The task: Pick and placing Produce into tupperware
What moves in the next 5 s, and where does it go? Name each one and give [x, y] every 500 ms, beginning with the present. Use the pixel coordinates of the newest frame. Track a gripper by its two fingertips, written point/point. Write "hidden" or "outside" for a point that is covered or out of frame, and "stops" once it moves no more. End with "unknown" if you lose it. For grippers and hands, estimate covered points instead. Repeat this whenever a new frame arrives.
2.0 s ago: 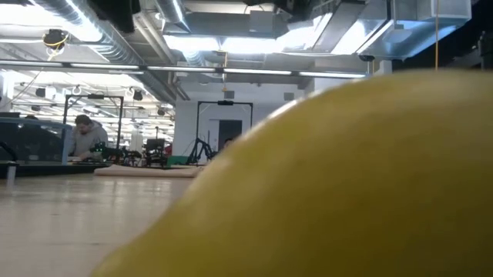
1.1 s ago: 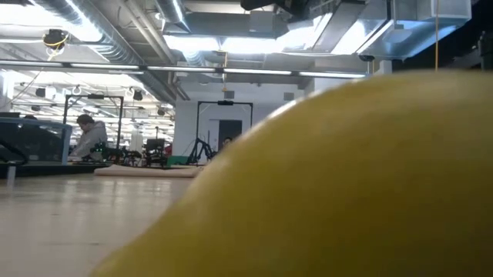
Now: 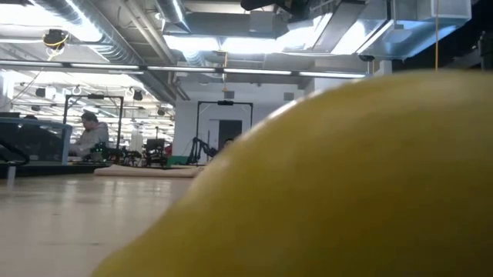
robot's right gripper: outside/[243, 8] outside/[243, 8] [270, 37]/[277, 52] [263, 30]/[273, 49] outside outside outside outside outside outside outside

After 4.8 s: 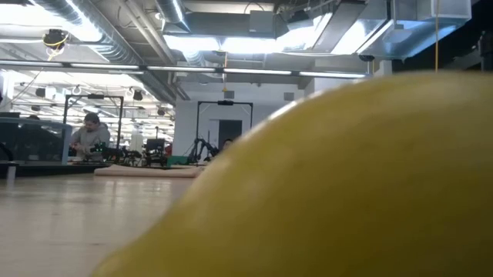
robot's left gripper: outside outside outside outside outside outside outside outside [147, 2]/outside [149, 10]/outside [151, 21]/[151, 4]
robot's right gripper: outside outside outside [280, 100]/[285, 100] [300, 143]/[306, 144] [294, 143]/[303, 145] [257, 93]/[266, 103] outside outside outside/[279, 130] outside/[199, 90]

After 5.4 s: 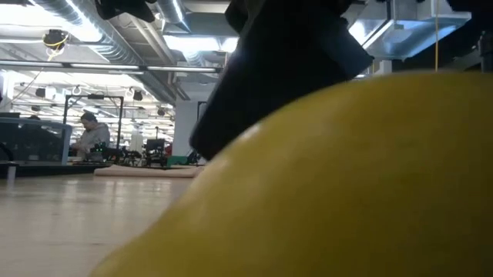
yellow pear: [347, 202] [327, 208] [333, 203] [307, 128] [281, 54] [305, 83] [310, 127] [311, 152] [304, 167] stops
robot's left gripper: [151, 21]/[152, 5] [152, 22]/[152, 5] [152, 21]/[152, 5] [151, 22]/[152, 5] [135, 14]/outside [122, 4]/outside outside outside outside outside outside
robot's right gripper: outside/[182, 197] outside outside [296, 271]/[240, 235] [268, 60]/[275, 67] [298, 84]/[311, 85] [297, 137]/[309, 135] [298, 155]/[311, 152] [304, 147]/[315, 144] [291, 22]/[300, 32] outside

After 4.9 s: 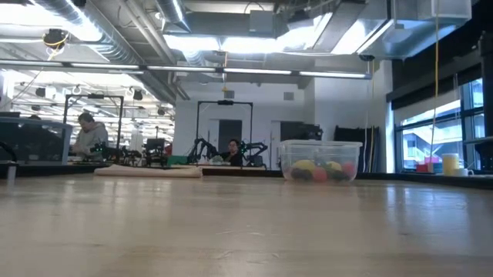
robot's left gripper: outside [113, 8]/outside [113, 26]/[117, 18] [130, 44]/[134, 38] [131, 63]/[138, 60] [129, 71]/[134, 66] [132, 61]/[135, 54] [135, 69]/[138, 63] [135, 79]/[138, 74] stops
robot's right gripper: outside outside/[401, 18] [393, 12]/[388, 30] [387, 25]/[387, 38] [387, 25]/[387, 37] [387, 24]/[386, 38] [387, 25]/[386, 39] [387, 25]/[386, 39] [380, 48]/[382, 58] [391, 50]/[397, 60] [380, 72]/[385, 82]

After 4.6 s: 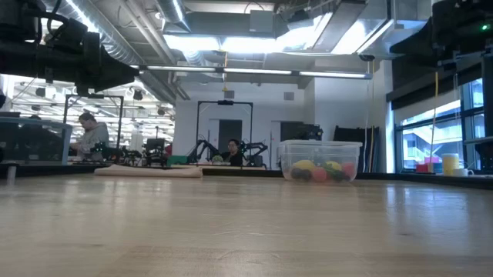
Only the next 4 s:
robot's right gripper: [391, 52]/[396, 62] [378, 71]/[383, 82] stops

